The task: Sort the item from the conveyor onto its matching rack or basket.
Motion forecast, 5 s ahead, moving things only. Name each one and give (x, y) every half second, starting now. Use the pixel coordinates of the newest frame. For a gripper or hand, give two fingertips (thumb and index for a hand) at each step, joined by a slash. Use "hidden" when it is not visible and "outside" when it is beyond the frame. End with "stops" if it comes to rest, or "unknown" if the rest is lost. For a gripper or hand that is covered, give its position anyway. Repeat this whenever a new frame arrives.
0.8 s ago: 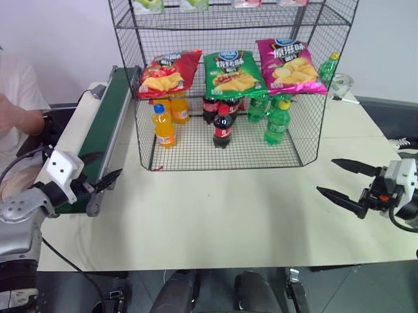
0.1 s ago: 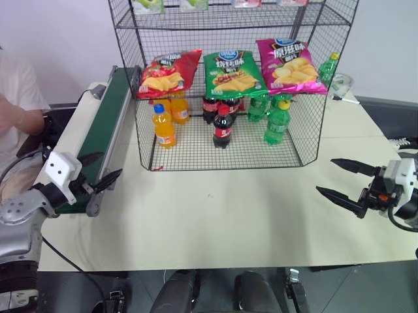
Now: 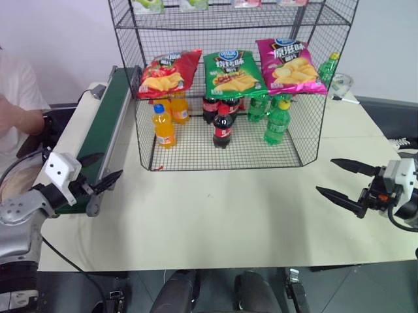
red chip bag: (168, 75) (168, 75) (168, 75) (168, 75) (41, 64) (100, 69) (119, 78) (114, 89) (108, 102) (103, 116) (94, 134)
left gripper: (104, 153)/(123, 170) (104, 155)/(123, 170) (103, 156)/(122, 172) (103, 156)/(121, 172) (104, 155)/(124, 170) (105, 156)/(124, 172) (101, 159)/(122, 174) (81, 173)/(107, 185) (57, 193)/(86, 206) (25, 213)/(52, 228) (40, 206)/(61, 222)
right gripper: (330, 160)/(315, 186) (326, 162)/(312, 188) (325, 160)/(311, 186) (322, 161)/(308, 187) (317, 161)/(304, 187) (300, 163)/(289, 189) (270, 164)/(262, 192) (243, 168)/(239, 199) (236, 169)/(233, 200) (238, 167)/(234, 197) (238, 166)/(234, 196)
hand on the left: (1, 95)/(0, 102) (3, 95)/(0, 102) (16, 83)/(0, 93) (16, 80)/(1, 90) (12, 74)/(0, 85) outside outside outside outside outside outside
hand on the right: outside outside outside (163, 78)/(173, 104) (13, 13)/(18, 31) (90, 59)/(95, 70) (82, 91)/(85, 99) (52, 122)/(54, 128) (50, 136)/(50, 143) (52, 136)/(52, 143) (48, 137)/(49, 143)

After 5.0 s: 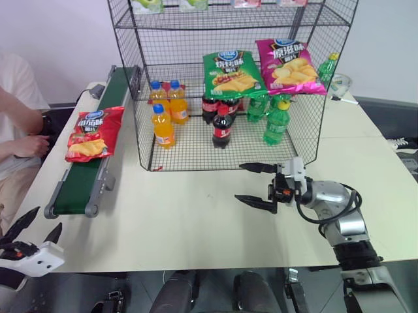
red chip bag: (94, 134) (86, 156) (79, 179) (72, 194) (72, 189) (90, 162) (129, 108) (160, 78) (158, 70) (162, 74) (160, 76)
left gripper: (40, 206)/(61, 222) (44, 203)/(65, 220) (48, 199)/(68, 218) (54, 193)/(71, 211) (63, 192)/(70, 201) (82, 164)/(86, 171) (120, 108)/(123, 115) (153, 76)/(157, 82) (157, 66)/(160, 73) (151, 58)/(169, 81) (151, 81)/(178, 106)
right gripper: (238, 166)/(234, 196) (239, 166)/(234, 196) (239, 166)/(234, 196) (239, 166)/(234, 196) (247, 159)/(239, 187) (259, 152)/(245, 179) (271, 143)/(251, 167) (273, 134)/(249, 157) (270, 134)/(246, 157) stops

